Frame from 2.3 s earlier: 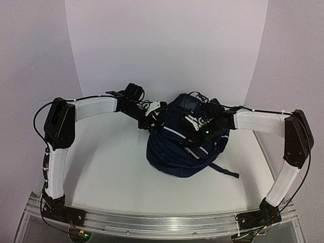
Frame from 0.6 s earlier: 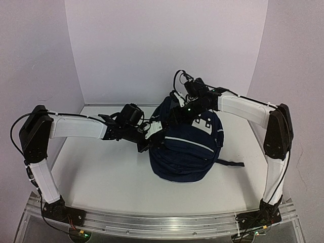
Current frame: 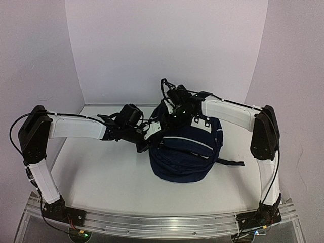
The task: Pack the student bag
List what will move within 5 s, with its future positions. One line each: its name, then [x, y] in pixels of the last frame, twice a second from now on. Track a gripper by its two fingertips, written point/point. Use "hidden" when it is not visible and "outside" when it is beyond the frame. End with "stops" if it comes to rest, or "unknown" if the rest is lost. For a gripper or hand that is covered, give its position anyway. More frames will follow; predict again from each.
navy blue backpack: [185, 141] [187, 143] [186, 142] [184, 140] [182, 140] [177, 139] [169, 138] [163, 136] stops
left gripper: [161, 144]/[159, 146] [170, 152]/[168, 154] [166, 148]/[164, 150] [156, 138]/[154, 140] [155, 139]/[154, 142] [155, 144]/[153, 147] [164, 150]/[162, 153] [175, 155]/[173, 157] [183, 158]/[179, 161] [169, 144]/[164, 153] [156, 138]/[152, 149]
right gripper: [166, 125]/[169, 127] [163, 123]/[166, 125] [181, 126]/[183, 130] [209, 136]/[211, 140] [195, 152]/[198, 158] [193, 150]/[196, 155] [191, 146]/[193, 149] [191, 136]/[195, 143] [196, 128]/[198, 139] [190, 139]/[193, 145] [175, 153]/[180, 160]

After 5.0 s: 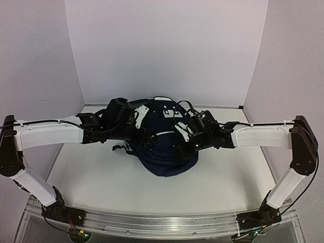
navy blue backpack: [161, 135] [161, 135] [161, 135] [161, 135] [160, 134] [160, 134] [158, 135] [156, 137] [154, 139] [152, 141] [145, 141]
left gripper: [156, 138]/[151, 149] [158, 145]/[154, 152] [159, 152]/[156, 155] [160, 152]/[157, 155] [160, 151]/[158, 154] [163, 151]/[159, 154] [158, 150]/[154, 153] [147, 148]/[144, 151] [148, 151]/[144, 154] [152, 156]/[149, 158] [151, 155]/[147, 158]
right gripper: [176, 153]/[181, 160] [177, 153]/[182, 160] [179, 154]/[184, 160] [178, 154]/[183, 161] [179, 151]/[183, 157] [181, 151]/[186, 157] [182, 150]/[186, 155] [183, 147]/[186, 152] [183, 146]/[186, 149] [183, 144]/[185, 147] [176, 138]/[178, 141]

